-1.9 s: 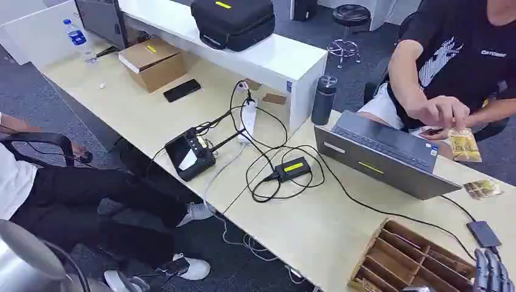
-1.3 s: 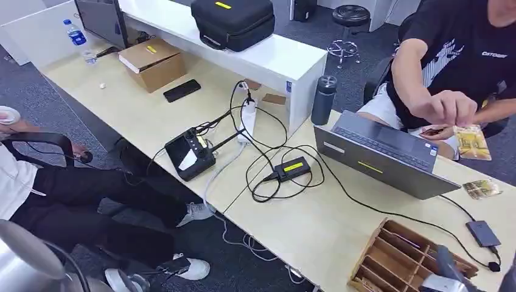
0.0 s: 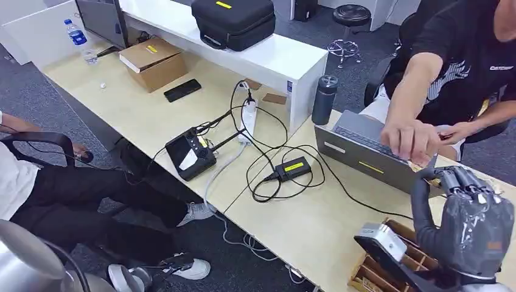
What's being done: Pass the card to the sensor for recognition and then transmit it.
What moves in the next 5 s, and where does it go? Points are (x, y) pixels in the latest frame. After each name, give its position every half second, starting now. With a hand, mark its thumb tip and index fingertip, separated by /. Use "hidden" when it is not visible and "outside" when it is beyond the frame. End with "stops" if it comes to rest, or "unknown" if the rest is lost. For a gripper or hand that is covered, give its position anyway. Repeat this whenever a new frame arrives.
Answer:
yellow card: (430, 178) (420, 210) (477, 276) hidden hidden hidden hidden hidden (477, 265) (471, 207) (453, 175)
robot hand: (422, 175)/(427, 173) (431, 210)/(429, 200) (489, 288)/(495, 278) outside outside outside outside outside (485, 261)/(483, 252) (467, 199)/(465, 190) (443, 179)/(449, 162)
human hand on the left: (422, 159)/(431, 159) (401, 160)/(406, 164) (453, 135)/(462, 135) (474, 79)/(485, 81) (453, 69)/(464, 69) (443, 74)/(454, 77) (441, 85)/(450, 88) (439, 95)/(447, 99) (436, 106)/(443, 110) (463, 150)/(437, 163) (454, 164)/(445, 179)
human hand on the right: (440, 133)/(435, 143) (437, 135)/(431, 142) (446, 133)/(435, 142) (451, 132)/(438, 141) (448, 129)/(436, 140) (446, 129)/(435, 139) (446, 129)/(434, 139) (446, 129)/(434, 139) (446, 129)/(433, 139) (449, 130)/(441, 141) (455, 134)/(451, 143)

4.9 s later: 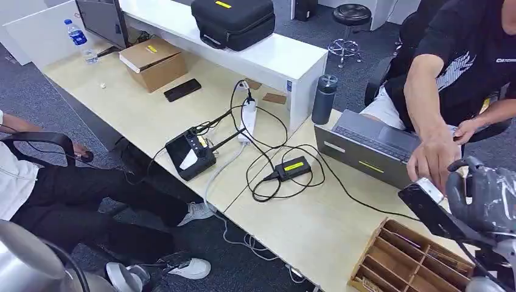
yellow card: (454, 182) (448, 148) (466, 167) (483, 186) (486, 190) stops
robot hand: (455, 174)/(451, 167) (397, 198)/(441, 143) (422, 231)/(447, 196) (447, 264)/(453, 250) (445, 276)/(453, 271) (442, 285)/(453, 281) (441, 288)/(453, 286) (440, 289)/(453, 289) outside outside outside
human hand on the left: (456, 171)/(444, 190) (443, 135)/(447, 137) (453, 131)/(458, 136) (463, 127)/(468, 136) (450, 124)/(450, 131) (441, 122)/(438, 127) (441, 121)/(437, 126) (442, 120)/(439, 125) (442, 117)/(440, 124) (442, 111)/(441, 121) (446, 112)/(445, 125)
human hand on the right: (456, 134)/(451, 143) (454, 133)/(451, 143) (456, 130)/(451, 142) (459, 126)/(450, 141) (452, 125)/(441, 135) (448, 126)/(436, 132) (448, 125)/(435, 131) (449, 125)/(435, 130) (450, 124)/(435, 130) stops

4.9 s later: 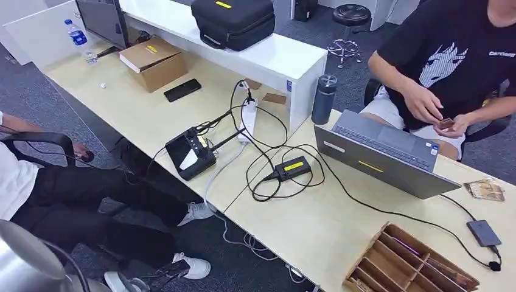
brown card: hidden hidden (492, 195) (491, 194) (489, 193) (488, 192) (487, 190) (486, 189) stops
small stack of brown cards: (445, 124) hidden hidden hidden hidden (472, 138) (476, 150) (482, 171) (487, 187) stops
human hand on the left: (442, 106)/(442, 119) (461, 136)/(458, 152) (479, 166)/(474, 185) (486, 178)/(482, 197) (485, 180)/(485, 194) (484, 181)/(488, 191) (471, 166)/(476, 174) (449, 141)/(454, 148) (436, 126)/(440, 133) (462, 155)/(460, 163) (482, 177)/(476, 186)
human hand on the right: (453, 125)/(436, 129) (457, 128)/(446, 134) (461, 130)/(456, 139) (464, 132)/(459, 141) (466, 133)/(459, 141) (468, 134)/(458, 141) (470, 143)/(469, 155) (474, 159)/(488, 179) (477, 172)/(502, 198) (481, 172)/(500, 194) (484, 173)/(498, 190)

